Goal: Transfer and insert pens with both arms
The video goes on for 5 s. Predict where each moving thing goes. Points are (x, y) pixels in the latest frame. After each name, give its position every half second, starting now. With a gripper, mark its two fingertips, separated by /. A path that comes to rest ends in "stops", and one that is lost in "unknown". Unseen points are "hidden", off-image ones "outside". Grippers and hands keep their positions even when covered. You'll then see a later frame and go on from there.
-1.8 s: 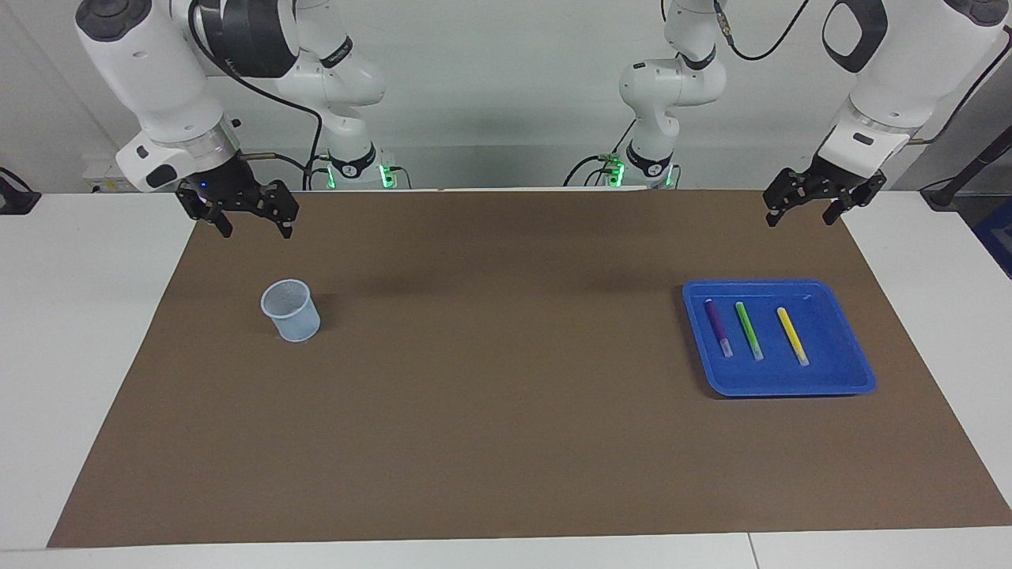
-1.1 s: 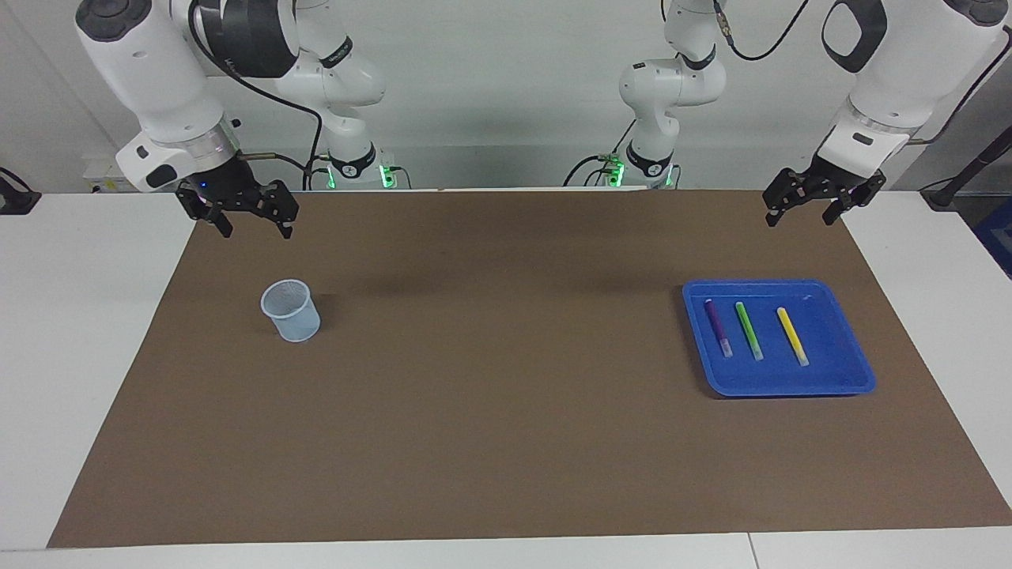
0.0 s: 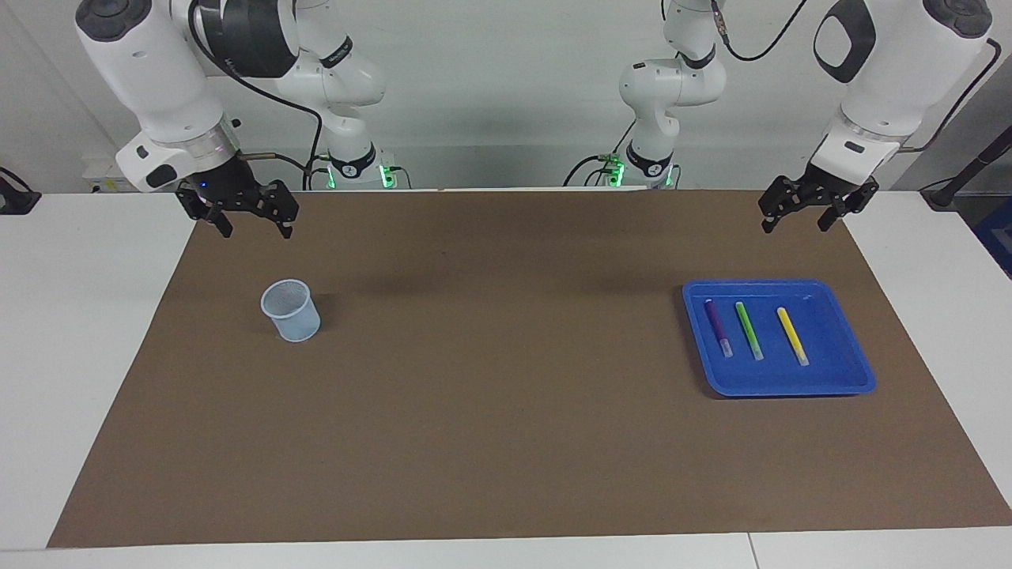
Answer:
robot's left gripper: (769, 229)/(821, 227) (750, 248)/(798, 245) (735, 255)/(781, 253) (731, 260)/(775, 258) (733, 262)/(777, 260) (732, 264)/(776, 262) (732, 287)/(774, 285) (717, 315)/(758, 313) (707, 329)/(747, 328) (706, 336)/(740, 334) (718, 339)/(728, 339)
robot's right gripper: (231, 234)/(287, 235) (231, 234)/(287, 235) (231, 234)/(287, 235) (231, 234)/(287, 235) (231, 234)/(287, 235) (236, 234)/(292, 234) (269, 232)/(326, 228) (309, 245)/(361, 236) (355, 232)/(403, 221) (405, 231)/(450, 222) (435, 246)/(474, 245)

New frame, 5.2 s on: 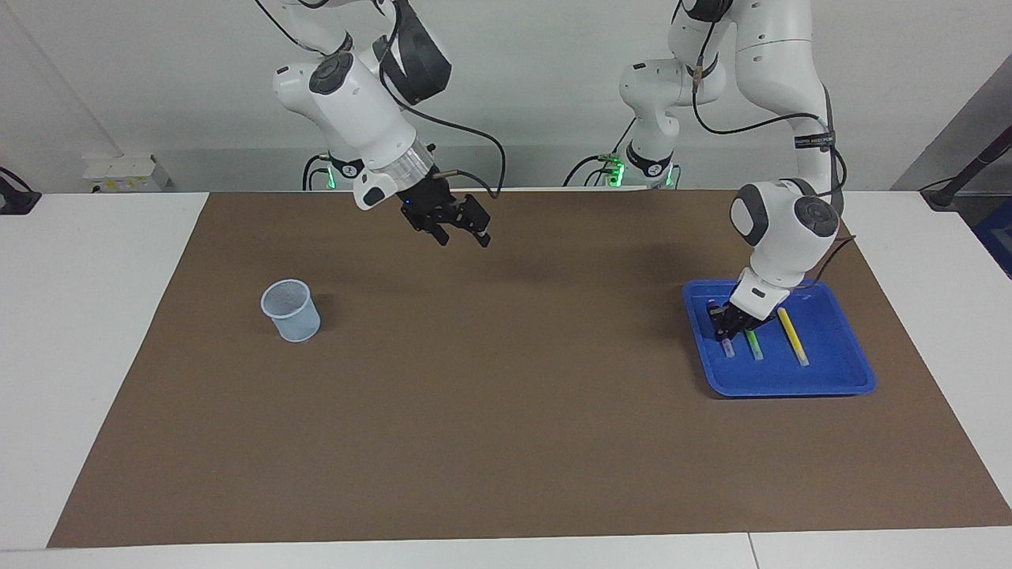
purple pen: (721, 327) (722, 325) (720, 315) (703, 286) (674, 263) (655, 239) (633, 233) stops
robot's left gripper: (720, 339)/(727, 339) (720, 338)/(727, 337) (720, 329)/(727, 327) (708, 296)/(713, 294) (678, 282)/(680, 278) (667, 249)/(667, 244) (643, 246)/(640, 241) (634, 241)/(631, 235) stops
robot's right gripper: (451, 243)/(488, 245) (487, 244)/(518, 249) (520, 246)/(546, 253) (535, 244)/(556, 254) (556, 232)/(580, 238) (581, 211)/(610, 209) (593, 214)/(623, 210) (606, 219)/(635, 214) (606, 229)/(631, 226) (612, 228)/(632, 226) (618, 227)/(630, 226)

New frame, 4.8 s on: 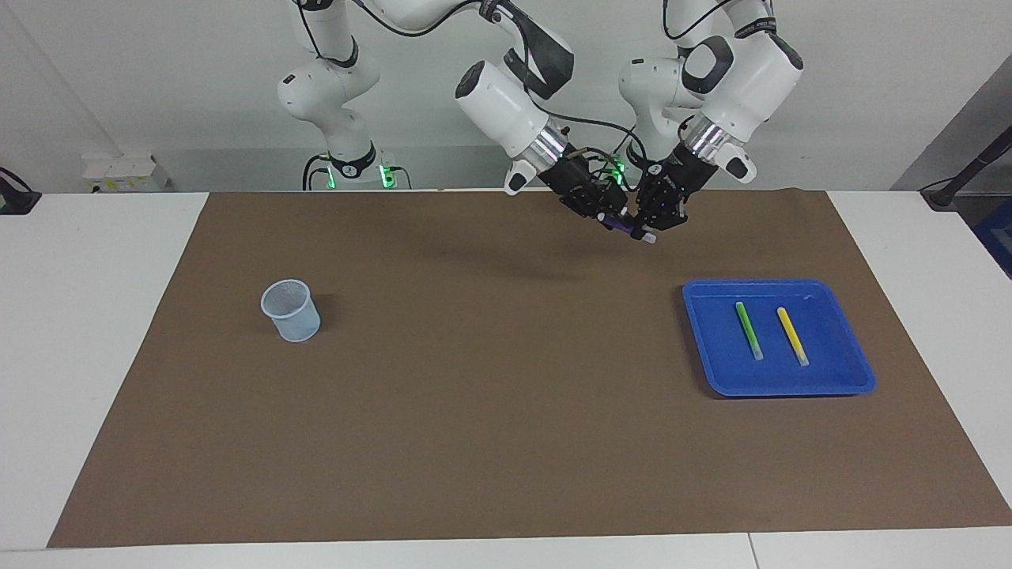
purple pen: (628, 229) (628, 229) (627, 229) (616, 232) (549, 252) (492, 269) (395, 256) (309, 267) (289, 294) (290, 304) (293, 312)
robot's left gripper: (635, 239)/(631, 234) (636, 239)/(633, 234) (646, 245)/(636, 229) (650, 242)/(643, 224) (672, 231)/(680, 222) (705, 228)/(722, 226) (722, 243)/(743, 242) (733, 277)/(757, 275) (739, 307)/(764, 305) (748, 332)/(772, 330) (746, 344)/(768, 342)
robot's right gripper: (615, 227)/(632, 225) (621, 228)/(627, 227) (620, 228)/(626, 228) (607, 237)/(614, 235) (551, 260)/(558, 258) (484, 273)/(492, 270) (395, 263)/(403, 259) (307, 266)/(314, 260) (286, 295)/(292, 289) (287, 303)/(293, 296) (286, 305)/(299, 292)

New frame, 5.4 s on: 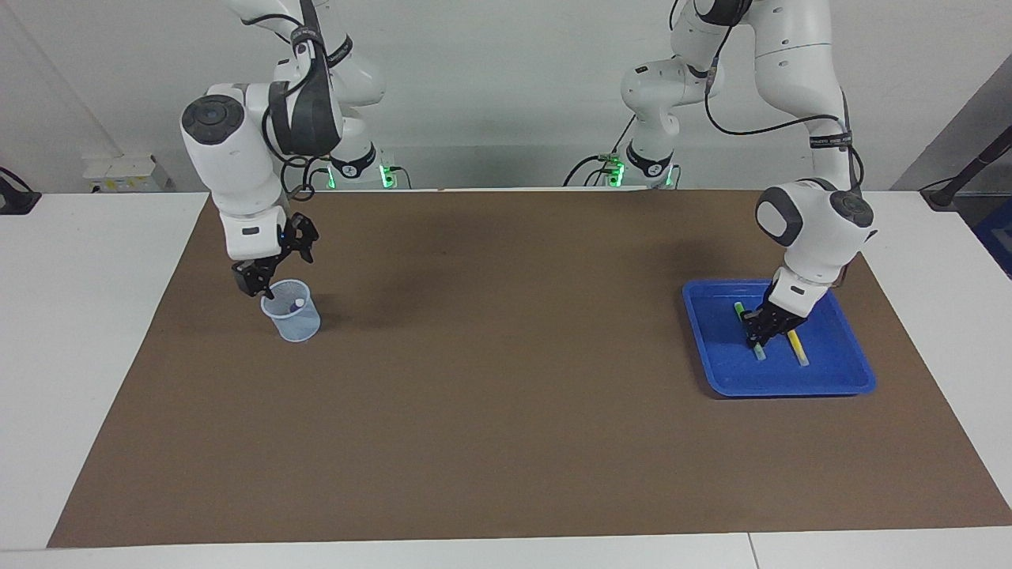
green pen: (749, 330) (748, 327) (745, 311) (706, 295) (680, 286) (649, 255) (625, 232) (614, 224) stops
robot's left gripper: (752, 346)/(759, 345) (750, 341)/(757, 341) (751, 329)/(757, 327) (717, 310)/(722, 306) (680, 297)/(681, 292) (660, 266)/(658, 260) (631, 243)/(629, 237) (627, 239)/(624, 233) stops
robot's right gripper: (271, 298)/(306, 266) (288, 267)/(326, 233) (350, 247)/(395, 227) (401, 236)/(446, 228) (460, 228)/(499, 231) (510, 226)/(542, 228) (560, 220)/(594, 215) (576, 217)/(609, 215) (586, 213)/(615, 210) (597, 213)/(611, 212) (602, 213)/(608, 213)

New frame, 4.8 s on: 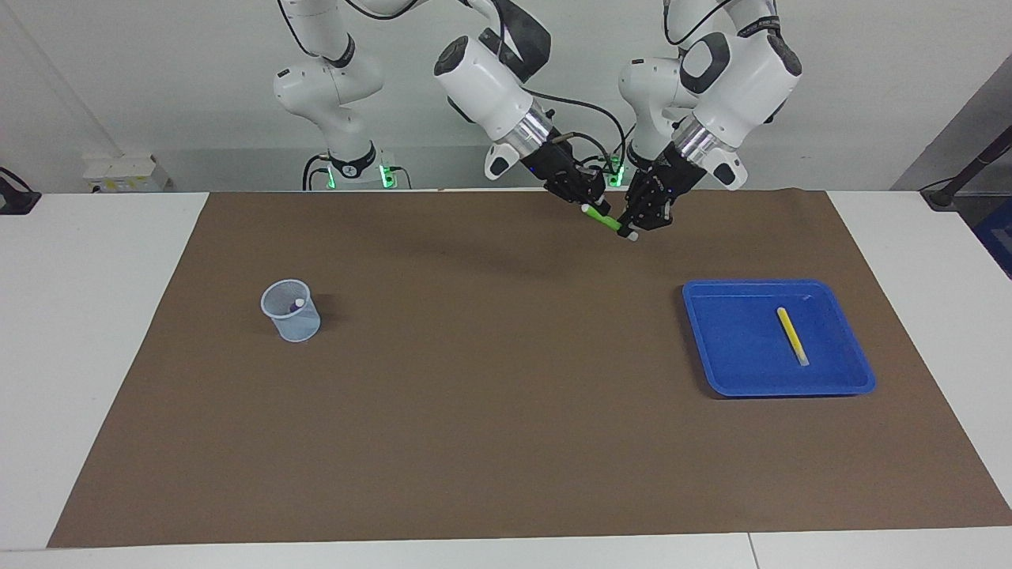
green pen: (609, 221) (609, 221) (609, 221) (609, 221) (610, 220) (596, 223) (546, 236) (416, 227) (321, 236) (285, 277) (283, 286)
robot's left gripper: (621, 236)/(619, 230) (621, 236)/(619, 231) (621, 236)/(619, 231) (622, 234)/(620, 228) (621, 233)/(619, 227) (623, 236)/(618, 223) (632, 240)/(623, 210) (663, 227)/(680, 211) (701, 223)/(734, 219) (725, 241)/(763, 241) (734, 270)/(774, 271)
robot's right gripper: (602, 213)/(608, 213) (602, 213)/(608, 213) (602, 213)/(608, 213) (591, 216)/(610, 215) (597, 218)/(604, 218) (596, 219)/(602, 219) (538, 240)/(546, 238) (420, 233)/(428, 230) (323, 237)/(331, 232) (283, 278)/(290, 272) (282, 283)/(289, 277)

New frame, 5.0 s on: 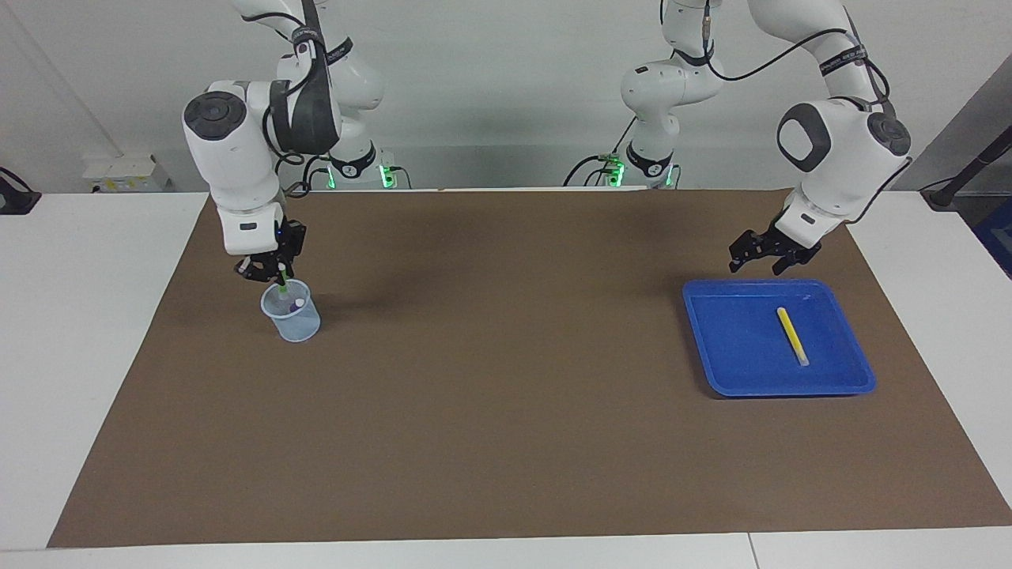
green pen: (283, 286) (294, 311) stops
yellow pen: (792, 335) (792, 335) (792, 335) (792, 335) (792, 335) (791, 335) (790, 335) (787, 326) (779, 301) (758, 282) (719, 266)
robot's left gripper: (734, 270)/(774, 271) (742, 275)/(785, 280) (756, 294)/(798, 298) (774, 313)/(816, 318) (775, 331)/(816, 337) (779, 339)/(805, 343) (788, 342)/(795, 343) (784, 333)/(792, 334) (778, 307)/(785, 306) (750, 286)/(754, 283) (718, 271)/(720, 266)
robot's right gripper: (282, 283)/(289, 277) (272, 290)/(302, 263) (310, 276)/(349, 245) (385, 252)/(428, 233) (426, 236)/(470, 228) (458, 226)/(498, 225) (495, 215)/(529, 222) (505, 218)/(535, 227) stops

